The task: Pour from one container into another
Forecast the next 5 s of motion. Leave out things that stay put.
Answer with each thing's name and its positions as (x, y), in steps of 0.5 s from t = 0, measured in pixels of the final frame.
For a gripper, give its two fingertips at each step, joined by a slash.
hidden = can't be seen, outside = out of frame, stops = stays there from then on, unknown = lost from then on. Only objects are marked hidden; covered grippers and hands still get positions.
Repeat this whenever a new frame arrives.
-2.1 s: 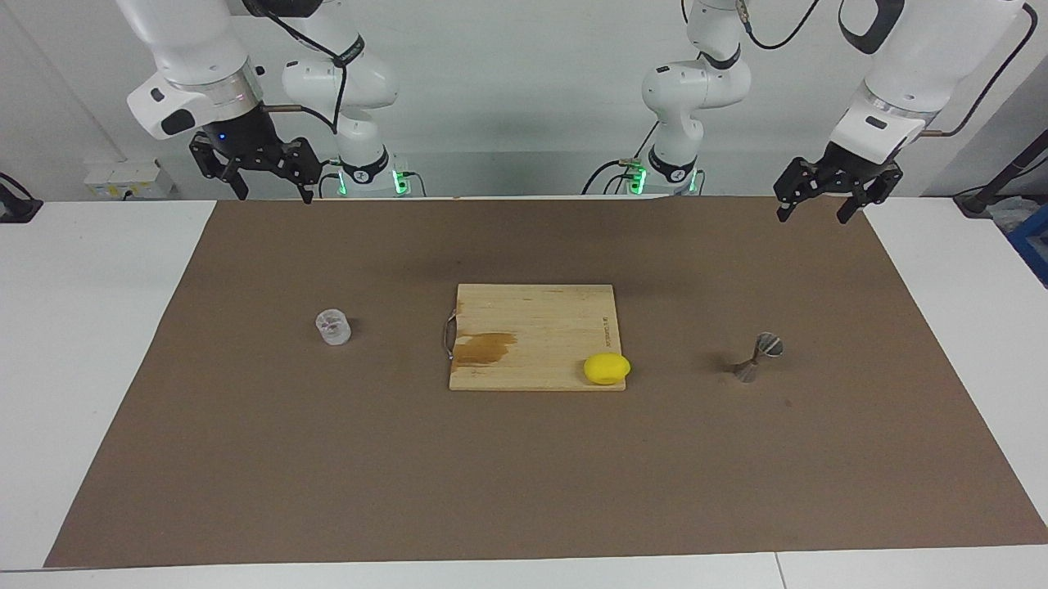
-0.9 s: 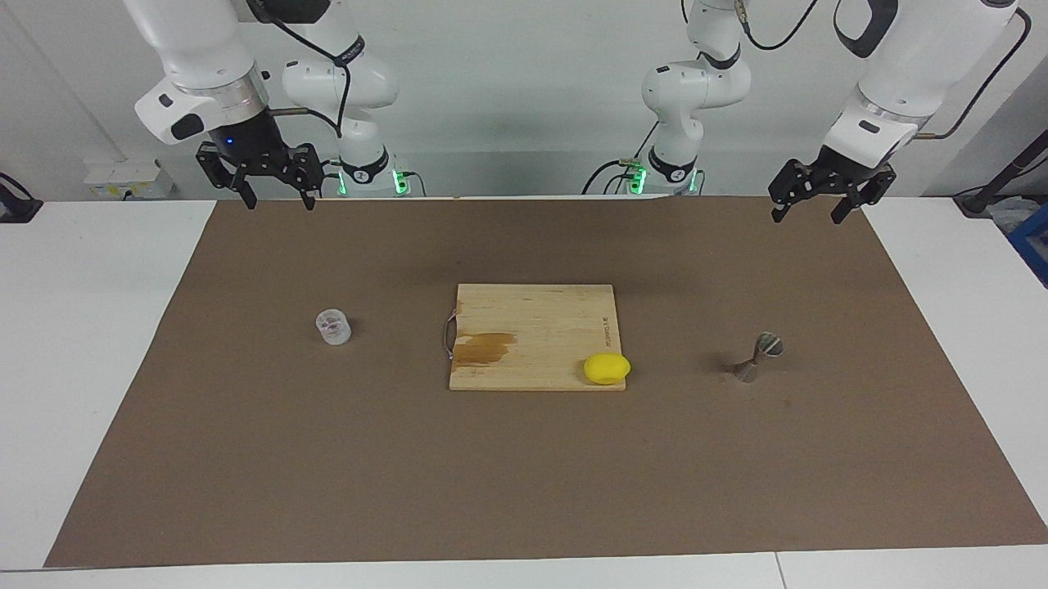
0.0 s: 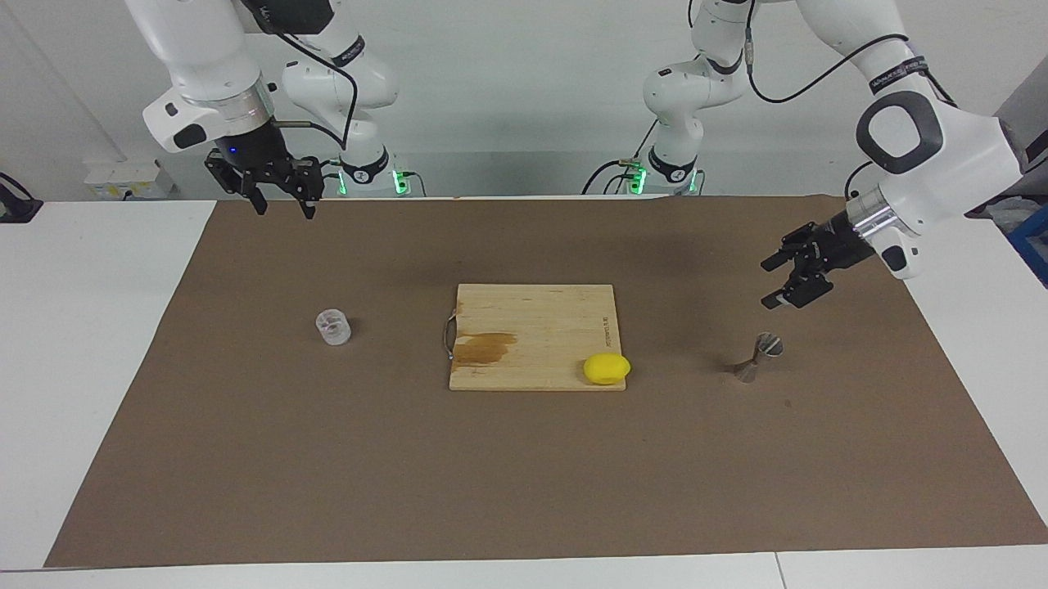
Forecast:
metal jigger: (760, 357) (760, 357) (760, 357) (760, 357) (760, 357) (760, 357) (760, 357) (759, 357) (732, 356) (655, 346) (558, 330)
robot's left gripper: (768, 303)/(766, 269) (797, 332)/(765, 295) (792, 350)/(758, 312) (784, 355)/(751, 319) (789, 361)/(754, 326) (786, 365)/(751, 331) (784, 365)/(751, 334) (776, 362)/(755, 342) (763, 360)/(744, 340) (651, 344)/(639, 320) (540, 330)/(529, 306)
robot's right gripper: (264, 210)/(309, 214) (259, 209)/(317, 214) (259, 211)/(316, 216) (254, 220)/(312, 225) (255, 224)/(314, 229) (265, 224)/(323, 228) stops

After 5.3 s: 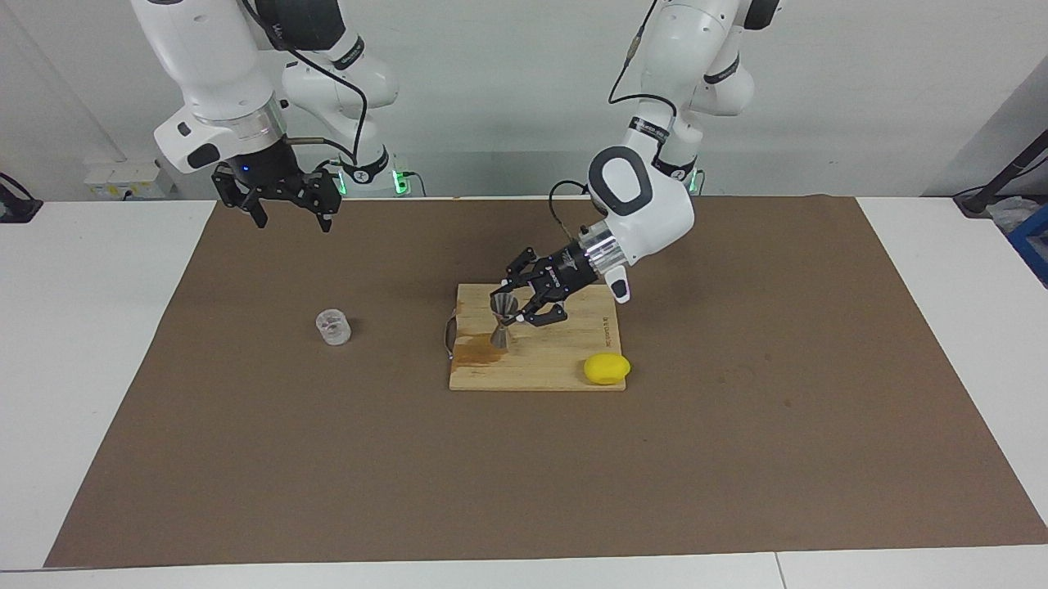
robot's left gripper: (504, 325)/(494, 302) (495, 331)/(485, 309) (485, 326)/(475, 305) (486, 330)/(476, 308) (495, 336)/(476, 296) (507, 318)/(484, 277) (601, 348)/(578, 315) (681, 358)/(674, 328) (729, 325)/(742, 297) (734, 289)/(776, 277) (758, 239)/(810, 236)
robot's right gripper: (265, 223)/(325, 227) (265, 223)/(325, 228) (261, 228)/(312, 242) (278, 245)/(312, 270) (291, 263)/(297, 299) (292, 289)/(291, 328) (292, 298)/(282, 338) (315, 305)/(300, 343) (329, 313)/(310, 348) (341, 315)/(320, 349) (353, 317)/(332, 351)

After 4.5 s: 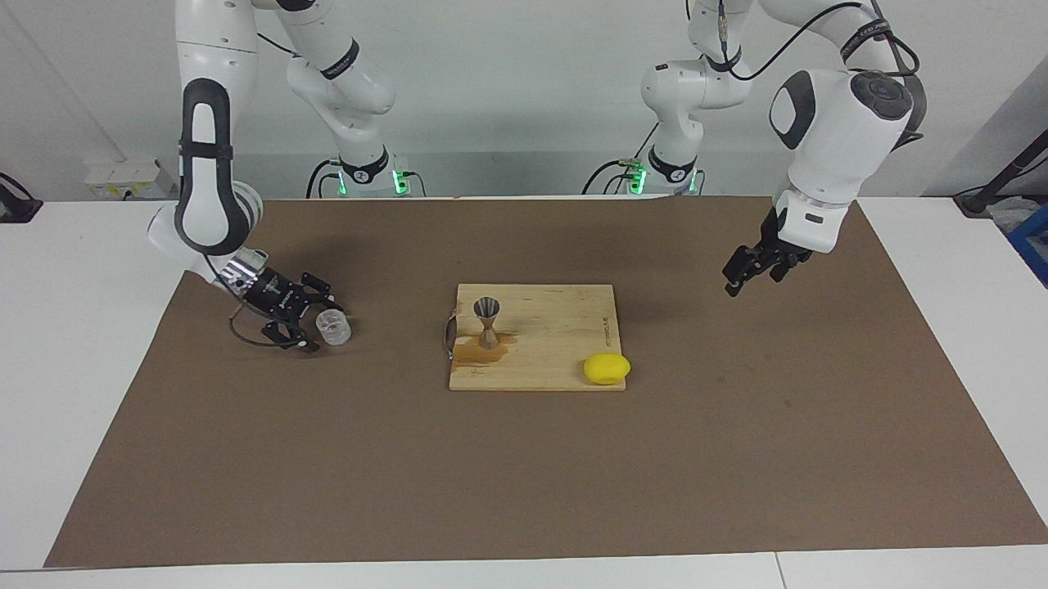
small clear cup: (332, 327) (332, 327) (332, 328) (332, 329) (338, 326) (375, 315) (410, 308) (433, 308) (443, 309) (452, 310) (458, 312)
robot's left gripper: (734, 291)/(775, 278) (757, 241)/(808, 237) (764, 219)/(816, 216) stops
robot's right gripper: (341, 314)/(320, 348) (353, 317)/(332, 351) (351, 318)/(330, 351) (347, 327)/(335, 346) (351, 326)/(338, 345) (388, 314)/(382, 334) (421, 305)/(419, 325) (438, 306)/(437, 328) (450, 308)/(447, 331) (451, 312)/(451, 334) (461, 312)/(463, 333)

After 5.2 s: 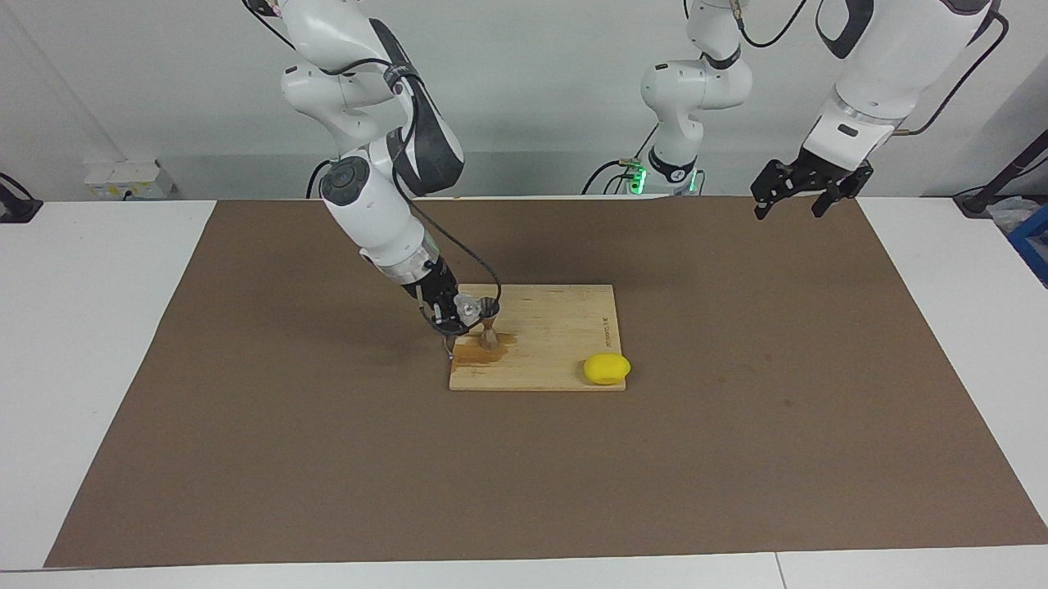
small clear cup: (460, 313) (462, 314) (461, 315) (461, 315) (460, 316) (456, 317) (456, 316) (446, 320) (395, 335) (364, 342) (349, 348)
robot's right gripper: (461, 311)/(463, 332) (459, 311)/(464, 331) (458, 313)/(464, 332) (458, 312)/(466, 331) (458, 313)/(466, 331) (456, 314)/(463, 333) (457, 314)/(462, 334) (446, 320)/(446, 342) (404, 333)/(399, 356) (376, 339)/(368, 361) (361, 347)/(354, 368)

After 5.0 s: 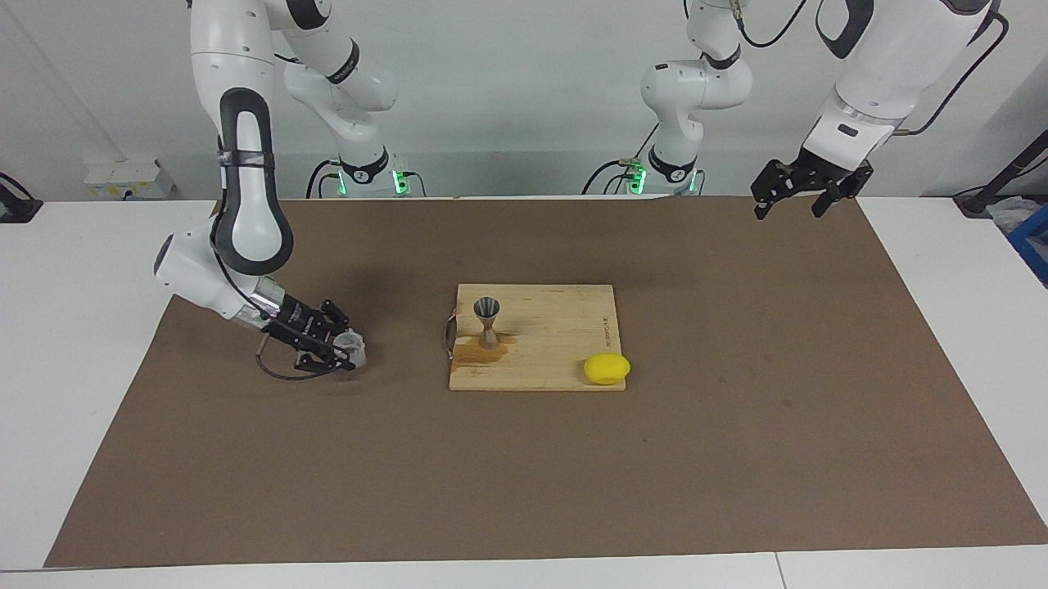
small clear cup: (349, 349) (327, 347) (318, 346) stops
robot's right gripper: (360, 347)/(353, 368) (340, 344)/(333, 365) (330, 342)/(322, 363) (308, 331)/(294, 367) (281, 317)/(277, 351) (280, 310)/(288, 341) (322, 297)/(352, 319) (319, 275)/(360, 289) (271, 246)/(322, 258) (253, 219)/(308, 227) (255, 220)/(311, 225)

